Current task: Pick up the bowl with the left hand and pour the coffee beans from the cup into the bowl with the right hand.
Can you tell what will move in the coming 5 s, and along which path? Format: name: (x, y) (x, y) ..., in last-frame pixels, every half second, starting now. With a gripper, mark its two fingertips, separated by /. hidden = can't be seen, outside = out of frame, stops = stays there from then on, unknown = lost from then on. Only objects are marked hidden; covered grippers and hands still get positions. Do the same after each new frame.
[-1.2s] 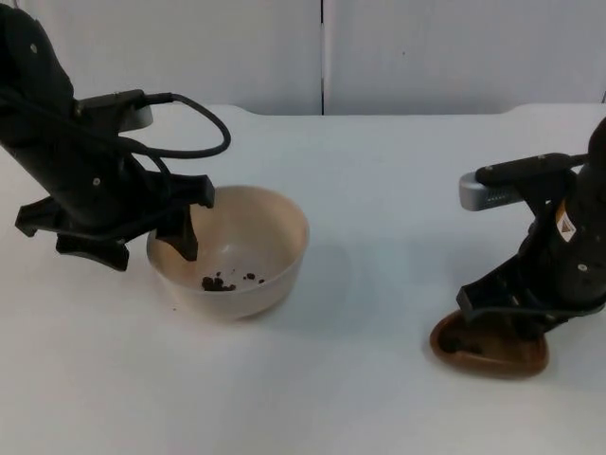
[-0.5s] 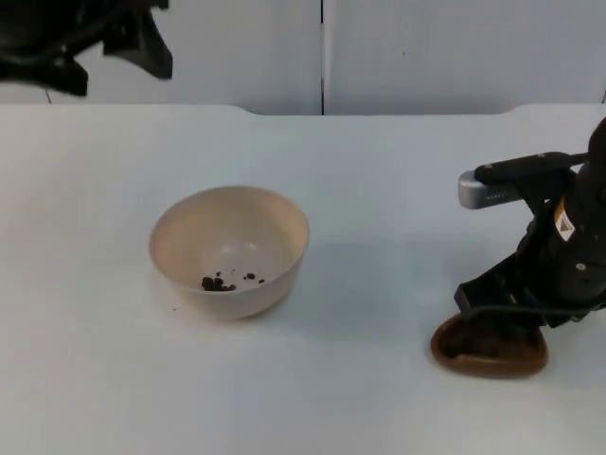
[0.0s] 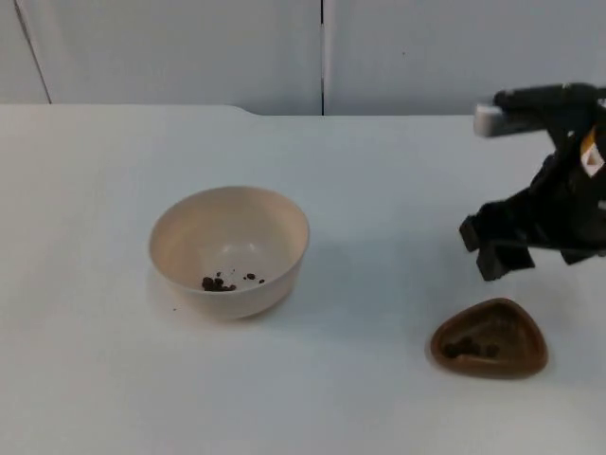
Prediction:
robot's right gripper: (492, 273)/(553, 263) (593, 22)/outside outside stops

